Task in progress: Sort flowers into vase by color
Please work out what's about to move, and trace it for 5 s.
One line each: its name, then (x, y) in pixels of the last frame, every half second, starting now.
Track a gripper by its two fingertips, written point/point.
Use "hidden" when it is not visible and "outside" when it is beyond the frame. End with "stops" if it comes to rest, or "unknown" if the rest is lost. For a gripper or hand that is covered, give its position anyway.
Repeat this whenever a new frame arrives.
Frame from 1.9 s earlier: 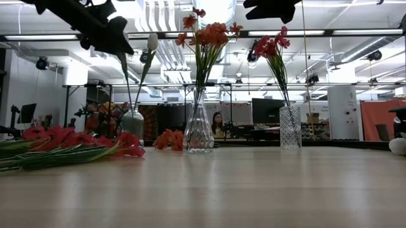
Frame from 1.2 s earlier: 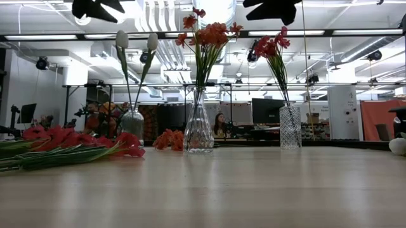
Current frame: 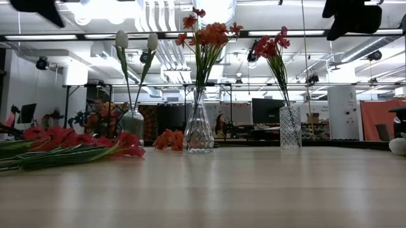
pink flower sprig: (67, 154) (67, 154) (67, 154) (71, 154) (78, 153) (89, 128) (104, 51) (111, 16) (103, 16) (122, 1) (127, 1)
pink flower bunch: (44, 141) (44, 141) (44, 141) (47, 141) (50, 141) (47, 141) (55, 143) (72, 140) (74, 138) (77, 137) (86, 136)
robot's left gripper: (61, 28)/(62, 6) (26, 80)/(33, 67) (7, 151)/(20, 155) (11, 173)/(21, 177) (16, 174)/(19, 176) outside (51, 35)/(51, 34) (58, 20)/(58, 20) outside outside outside

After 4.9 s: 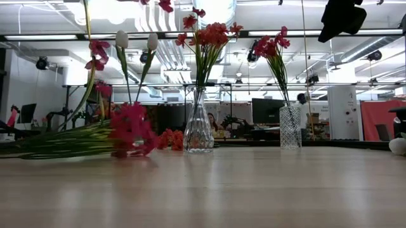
pink flower sprig: (127, 1) (128, 1) hidden hidden hidden hidden (149, 2) (147, 4) (139, 7) (143, 6) (152, 3)
pink flower bunch: (86, 136) (88, 136) (88, 135) (88, 135) (88, 135) (90, 137) (90, 139) (90, 141) (91, 144) stops
robot's left gripper: outside outside outside outside outside outside outside outside (76, 8)/(76, 8) outside outside
robot's right gripper: (323, 24)/(321, 41) (297, 16)/(288, 34) (185, 37)/(194, 48) (116, 57)/(135, 65) (78, 64)/(98, 71) (89, 74)/(95, 76) (89, 83)/(91, 83) (87, 86)/(89, 86) (85, 90)/(88, 90) (85, 92)/(92, 93) (83, 94)/(110, 95)

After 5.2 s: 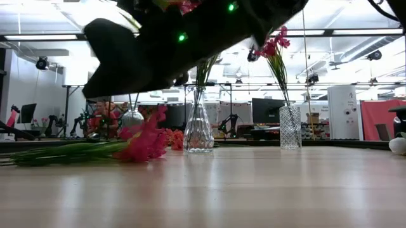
pink flower sprig: (155, 2) hidden hidden hidden hidden (136, 11) (156, 16) (165, 15) (173, 13) (219, 13) (259, 13)
robot's right gripper: (90, 90)/(118, 89) (161, 64)/(177, 65) (220, 23)/(224, 38) (229, 5)/(229, 22) (233, 7)/(232, 25) outside/(211, 2) outside outside outside outside (259, 2)/(260, 4)

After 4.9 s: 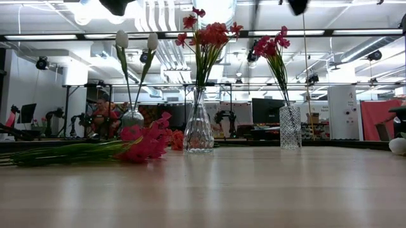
pink flower sprig: (256, 13) (274, 16) (293, 20) (290, 26) (288, 34) (285, 44) (284, 50) (284, 55) (284, 60) (284, 62) (285, 66)
robot's right gripper: outside (281, 6)/(283, 7) (293, 23)/(295, 24) (283, 29)/(284, 30) (280, 36)/(281, 37) (279, 43)/(281, 44) (278, 50)/(279, 50) (278, 59)/(279, 59) (279, 64)/(281, 64) (278, 63)/(282, 64) (284, 65)/(291, 67)

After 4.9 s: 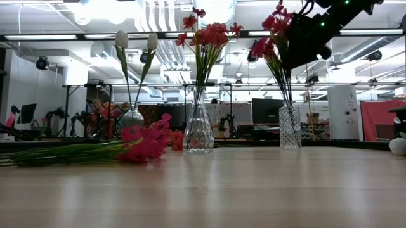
white tulip: (399, 146) (399, 146) (399, 146) (399, 146) (399, 146) (398, 146) (396, 146) (395, 146) (389, 147) (384, 140) (333, 64)
robot's right gripper: (282, 65)/(289, 67) (291, 67)/(302, 70) (309, 76)/(322, 81) (341, 72)/(357, 81) (392, 86)/outside outside outside outside outside outside (320, 69)/(320, 69)

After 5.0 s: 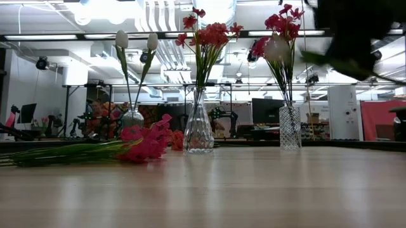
white tulip: (333, 64) (281, 44) (228, 23) (196, 16) (188, 14) (171, 10) (141, 5) (135, 3) (132, 8) (134, 23) (136, 38)
robot's left gripper: outside outside outside outside outside outside outside outside outside (151, 15)/(151, 15) (144, 25)/(144, 25)
robot's right gripper: (320, 69)/(320, 69) outside outside outside outside outside outside outside outside outside outside

